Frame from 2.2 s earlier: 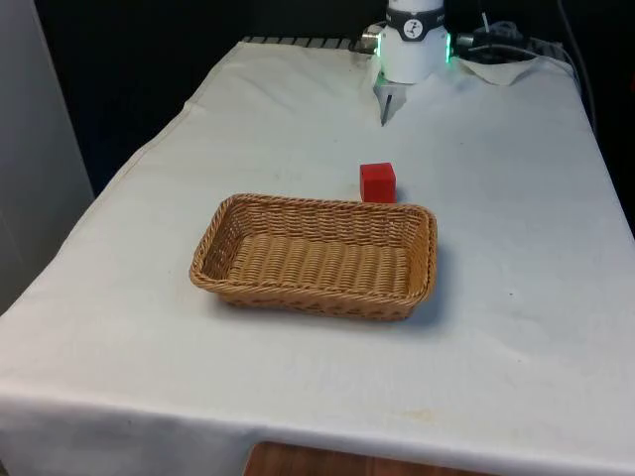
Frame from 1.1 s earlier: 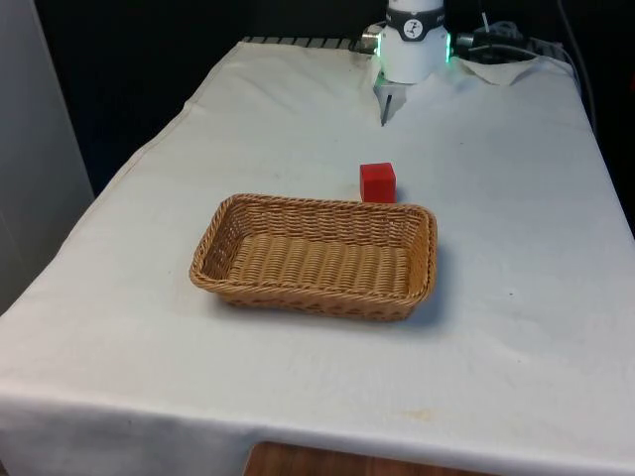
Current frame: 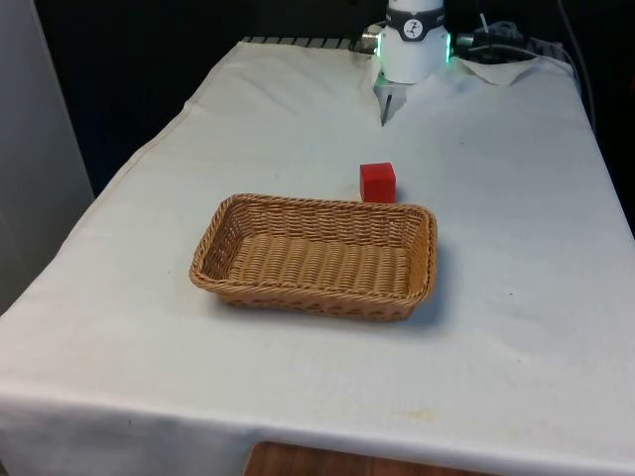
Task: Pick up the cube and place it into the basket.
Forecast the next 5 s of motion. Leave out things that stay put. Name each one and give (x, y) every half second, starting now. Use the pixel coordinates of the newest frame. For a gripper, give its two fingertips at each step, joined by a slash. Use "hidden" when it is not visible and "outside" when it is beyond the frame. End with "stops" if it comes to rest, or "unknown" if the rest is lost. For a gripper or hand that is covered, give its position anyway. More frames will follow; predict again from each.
black two-finger gripper: outside (342, 13)/(413, 5) (340, 26)/(411, 19) (342, 52)/(410, 44) (344, 75)/(410, 67) (345, 101)/(409, 93) (348, 119)/(411, 111) (355, 138)/(417, 131) (361, 160)/(421, 152) (362, 170)/(421, 163) (359, 174)/(418, 166)

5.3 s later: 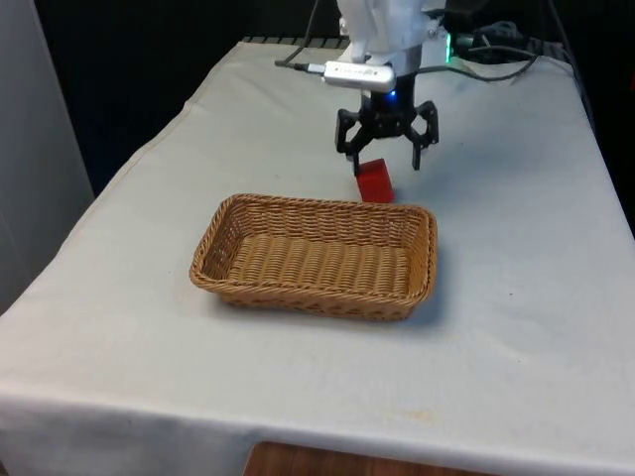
red cube: (374, 182) (380, 183) (382, 183) (382, 183) (382, 183) (382, 183) (383, 183) (384, 175) (387, 144) (387, 126) (388, 107)
black two-finger gripper: (357, 176)/(417, 169) (366, 160)/(426, 152) (363, 163)/(423, 155) (355, 180)/(415, 174) (353, 190)/(411, 184) (357, 193)/(407, 188) (364, 195)/(401, 191) (365, 187)/(402, 183) (368, 157)/(406, 152) (368, 138)/(407, 134) (367, 120)/(408, 115)

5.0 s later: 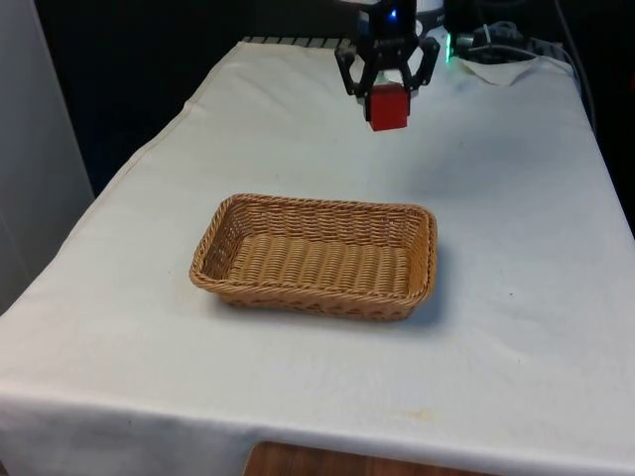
red cube: (388, 107) (377, 70) (369, 38) (367, 27) (360, 32) (355, 44) (354, 62) (355, 83) (355, 96) (349, 109) (350, 135)
black two-finger gripper: (367, 120)/(408, 115) (356, 84)/(398, 78) (348, 52)/(392, 46) (345, 41)/(390, 35) (338, 46)/(383, 40) (332, 58)/(380, 54) (329, 76)/(380, 73) (329, 98)/(382, 96) (327, 112)/(382, 110) (322, 125)/(375, 124) (323, 150)/(376, 149)

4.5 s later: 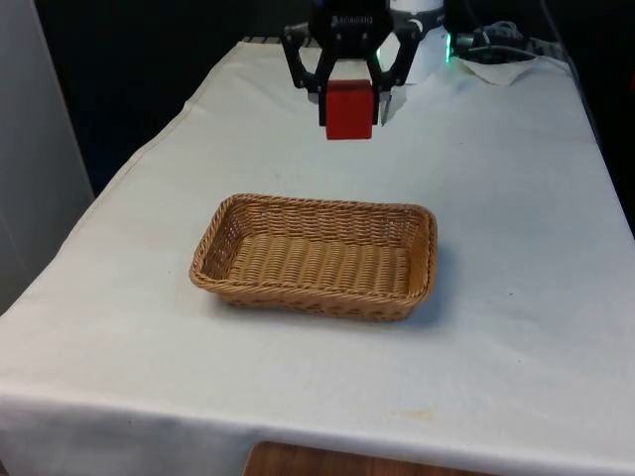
red cube: (349, 109) (350, 135) (352, 165) (355, 190) (359, 215) (362, 236) (363, 249) (362, 255) stops
black two-finger gripper: (322, 125)/(375, 124) (323, 150)/(376, 149) (326, 178)/(377, 179) (330, 204)/(379, 205) (334, 226)/(382, 228) (337, 247)/(384, 251) (338, 259)/(384, 264) (334, 263)/(389, 269) (326, 257)/(397, 263) (324, 241)/(400, 248) (324, 214)/(402, 220)

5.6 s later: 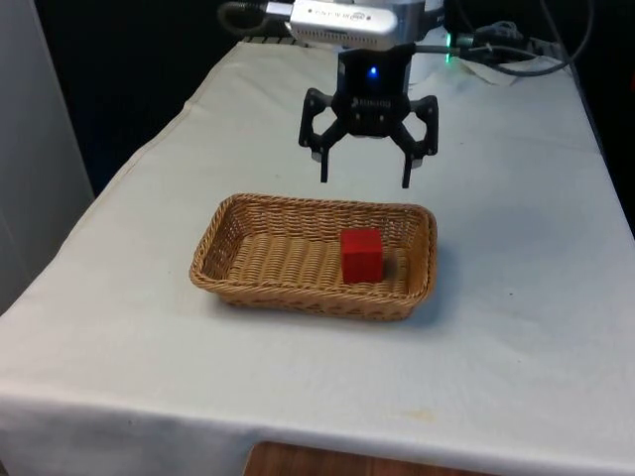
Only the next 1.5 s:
black two-finger gripper: (323, 181)/(405, 187) (324, 150)/(409, 154) (325, 144)/(410, 148) (329, 119)/(412, 122)

